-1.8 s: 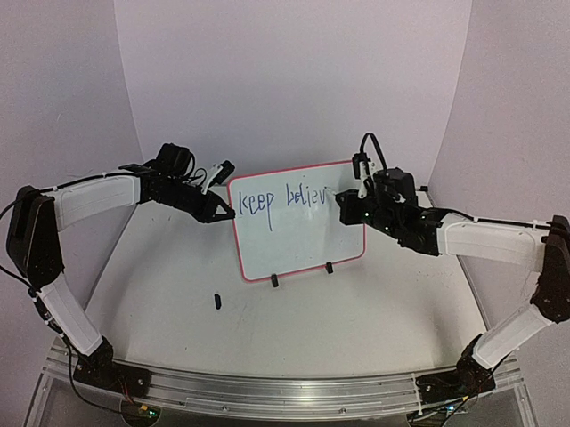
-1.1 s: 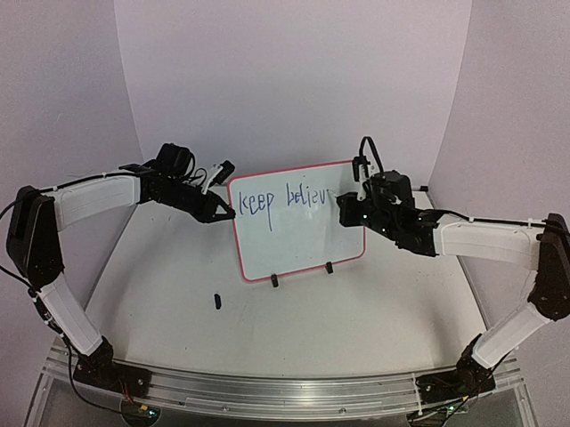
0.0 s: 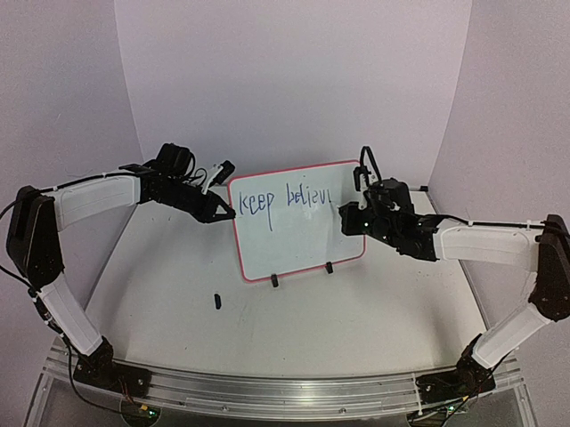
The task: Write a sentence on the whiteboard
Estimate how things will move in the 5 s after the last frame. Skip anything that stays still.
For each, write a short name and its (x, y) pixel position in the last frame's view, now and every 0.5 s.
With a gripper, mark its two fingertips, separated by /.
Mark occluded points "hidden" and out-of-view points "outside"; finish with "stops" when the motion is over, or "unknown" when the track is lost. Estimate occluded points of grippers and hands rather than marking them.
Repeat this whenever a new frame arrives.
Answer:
white marker pen: (341, 209) (341, 203) (341, 199) (339, 198) (338, 197) (339, 195) (343, 194) (343, 198) (344, 207) (344, 202) (344, 195)
right gripper: (338, 211)/(341, 207) (338, 205)/(341, 202) (338, 201)/(341, 197) (337, 199)/(339, 196) (336, 199)/(339, 195) (337, 197)/(340, 194) (341, 195)/(344, 192) (340, 200)/(343, 196) (342, 209)/(345, 206) (343, 203)/(345, 200) (342, 197)/(345, 194)

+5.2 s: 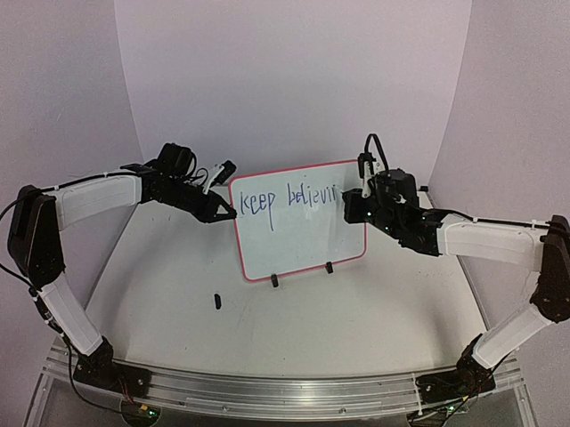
white marker pen: (344, 194) (343, 195) (344, 195) (345, 195) (346, 195) (347, 205) (352, 202) (354, 199) (353, 195) (351, 196) (352, 200)
right gripper: (342, 196)/(345, 192) (341, 197)/(344, 193) (342, 197)/(345, 193) (343, 196)/(346, 192) (344, 196)/(346, 192) (345, 207)/(348, 203) (349, 205)/(352, 201) (352, 201)/(354, 198) (351, 198)/(354, 194) (349, 198)/(352, 195) (349, 202)/(352, 199)

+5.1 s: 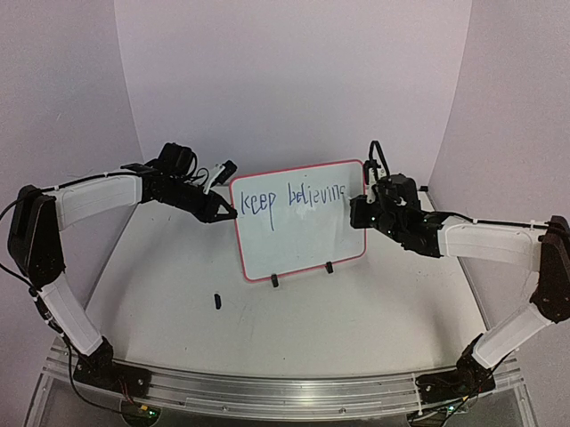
white marker pen: (352, 201) (354, 197) (354, 195) (354, 207) (353, 212) (361, 197) (368, 196) (356, 207) (329, 219) (311, 229) (298, 234)
right gripper: (350, 203)/(353, 199) (352, 198)/(354, 195) (351, 197)/(354, 193) (353, 209)/(355, 205) (351, 214)/(353, 210) (358, 200)/(361, 196) (366, 199)/(368, 194) (353, 209)/(356, 205) (327, 221)/(329, 216) (309, 231)/(311, 227) (296, 236)/(298, 232)

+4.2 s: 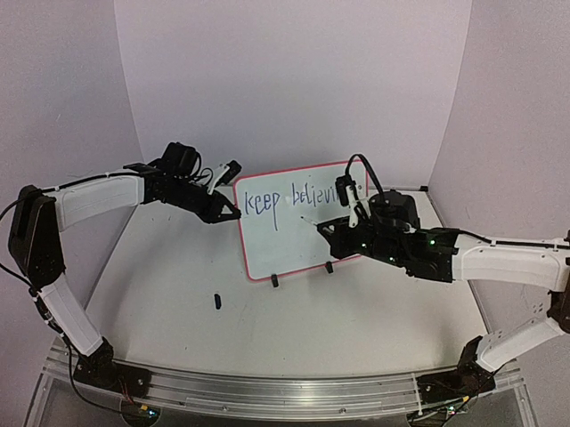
white marker pen: (318, 226) (305, 231) (292, 236) (279, 242) (277, 238) (279, 233) (282, 239) (274, 247) stops
right gripper: (316, 228)/(319, 224) (303, 233)/(306, 229) (290, 239)/(293, 235) (278, 244)/(279, 240) (275, 240)/(277, 236) (277, 236)/(279, 231) (280, 241)/(282, 236) (272, 249)/(274, 245) stops

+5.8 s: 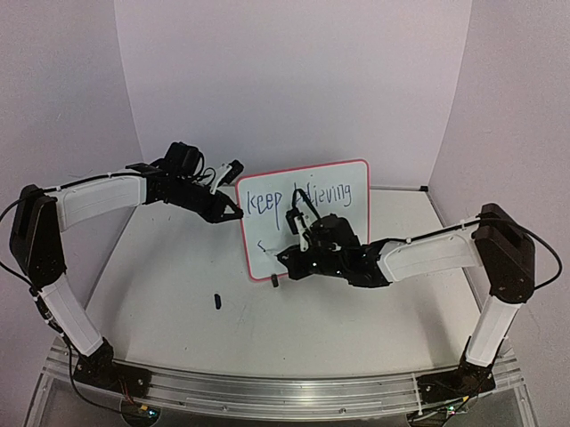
white marker pen: (278, 255) (270, 255) (272, 254) (274, 255) (275, 256) (278, 254) (279, 248) (279, 248) (281, 249) (283, 246) (284, 241)
right gripper: (276, 258)/(278, 254) (268, 258)/(270, 254) (271, 256)/(272, 252) (272, 258)/(274, 253) (273, 259)/(275, 254) (277, 256)/(278, 252) (277, 249)/(279, 246) (277, 250)/(279, 247) (279, 251)/(281, 247) (281, 248)/(283, 244) (282, 244)/(284, 239)

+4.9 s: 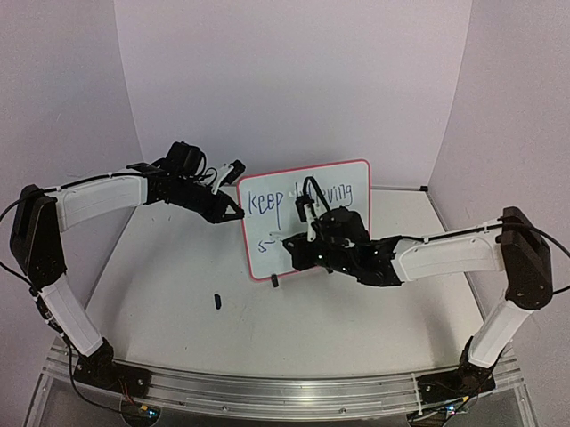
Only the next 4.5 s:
white marker pen: (284, 241) (283, 242) (283, 246) (284, 253) (287, 253) (290, 250) (290, 245) (290, 244) (289, 244) (292, 249)
right gripper: (282, 244)/(284, 239) (281, 244)/(283, 240) (282, 248)/(283, 245) (282, 254)/(284, 251) (285, 255)/(287, 251) (288, 252)/(290, 248) (288, 247)/(290, 243) (288, 246)/(290, 242) (288, 246)/(290, 242) (290, 250)/(292, 247)

